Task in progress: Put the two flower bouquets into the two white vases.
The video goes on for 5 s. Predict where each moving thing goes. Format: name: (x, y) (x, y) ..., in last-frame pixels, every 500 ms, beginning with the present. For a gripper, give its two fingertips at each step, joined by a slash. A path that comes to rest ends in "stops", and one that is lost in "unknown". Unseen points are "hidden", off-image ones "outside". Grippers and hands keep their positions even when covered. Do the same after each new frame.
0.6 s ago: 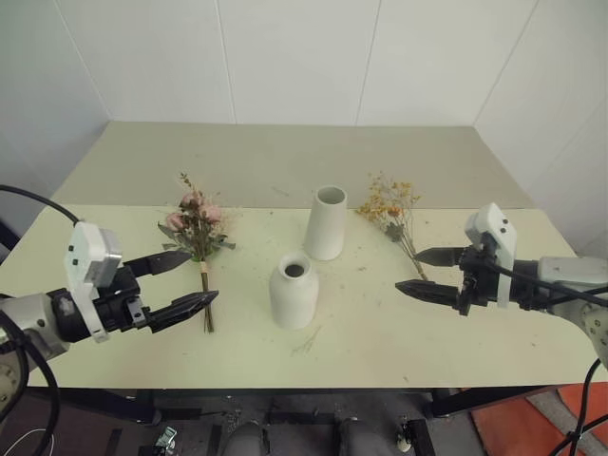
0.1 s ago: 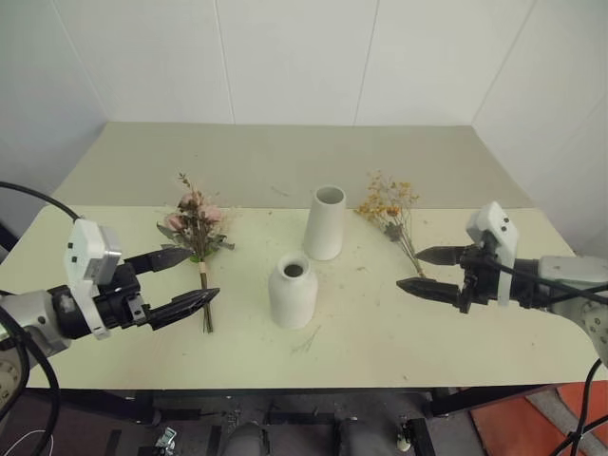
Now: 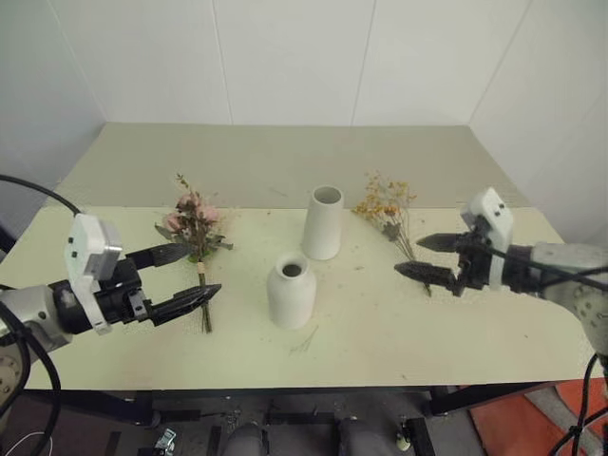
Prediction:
yellow flower bouquet: (392, 219) (403, 221) (412, 222) (413, 209) (400, 127) (363, 59) (343, 85) (357, 128) (346, 155) stops
left gripper: (194, 248)/(222, 285) (199, 245)/(226, 283) (202, 243)/(229, 282) (202, 245)/(229, 283) (204, 242)/(230, 281) (202, 241)/(229, 279) (199, 242)/(227, 281) (193, 242)/(223, 280) (182, 252)/(212, 283) (174, 267)/(202, 285) (199, 269)/(218, 279)
right gripper: (416, 242)/(394, 267) (417, 246)/(395, 265) (417, 250)/(397, 263) (413, 242)/(406, 247) (396, 172)/(391, 176) (348, 120)/(341, 123) (329, 149)/(317, 151) (343, 179)/(316, 183) (366, 202)/(339, 224) (369, 229)/(352, 264) (373, 229)/(360, 267)

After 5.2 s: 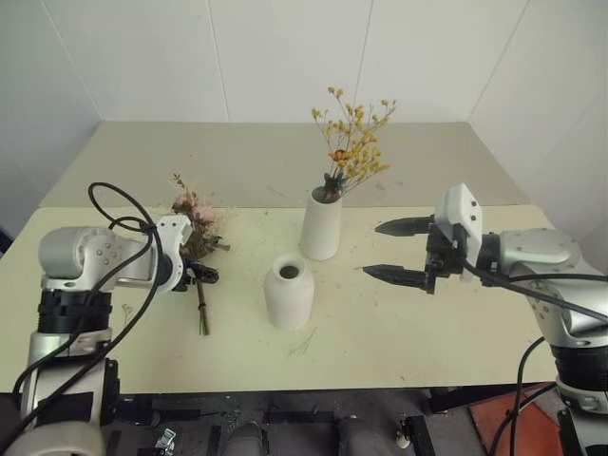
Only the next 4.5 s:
pink rose bouquet: (195, 239) (224, 176) (252, 113) (293, 72) (309, 98) (326, 123) (331, 166) (331, 172) stops
left gripper: (205, 271)/(219, 277) (238, 230)/(248, 237) (270, 189)/(278, 196) (311, 163)/(315, 170) (313, 190)/(317, 197) (314, 217)/(319, 223) (254, 244)/(272, 266) (199, 255)/(222, 288) (184, 255)/(207, 293) (186, 249)/(210, 288)
right gripper: (374, 229)/(362, 268) (384, 234)/(376, 274) (393, 239)/(389, 280) (402, 248)/(402, 291) (404, 248)/(401, 290) (406, 248)/(401, 290) (406, 248)/(401, 290) (409, 248)/(404, 287) stops

